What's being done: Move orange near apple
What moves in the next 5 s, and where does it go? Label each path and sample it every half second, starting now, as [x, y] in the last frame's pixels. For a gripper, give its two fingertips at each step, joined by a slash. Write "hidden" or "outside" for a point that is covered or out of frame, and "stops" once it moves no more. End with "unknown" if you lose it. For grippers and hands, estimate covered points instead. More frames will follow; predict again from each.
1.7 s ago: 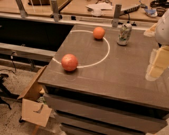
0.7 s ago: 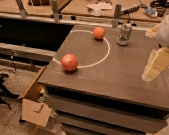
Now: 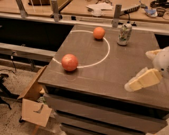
robot gripper: [127, 88]/[147, 54] [117, 79]/[142, 52] [113, 74]/[142, 49] [110, 70]/[140, 47] [102, 63]/[130, 44] [91, 56]/[118, 40] [84, 50]/[110, 36] [81, 43]/[106, 31] [84, 39]/[105, 30] [87, 37]/[104, 29] [91, 34]/[102, 29]

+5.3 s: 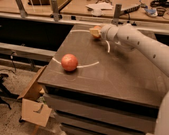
orange: [98, 32] [104, 35] [104, 42] [100, 51] [96, 60] [89, 63] [86, 64] [86, 64] [87, 62] [90, 61] [98, 58]
robot gripper: [90, 30]/[100, 26] [97, 32]/[105, 28] [96, 40]/[104, 33] [92, 49]/[100, 41] [87, 59]/[95, 49] [80, 63]/[89, 53] [77, 65]/[86, 54] [77, 64]/[86, 53] [75, 68]/[93, 51] [81, 68]/[107, 46] [102, 57]/[134, 37]

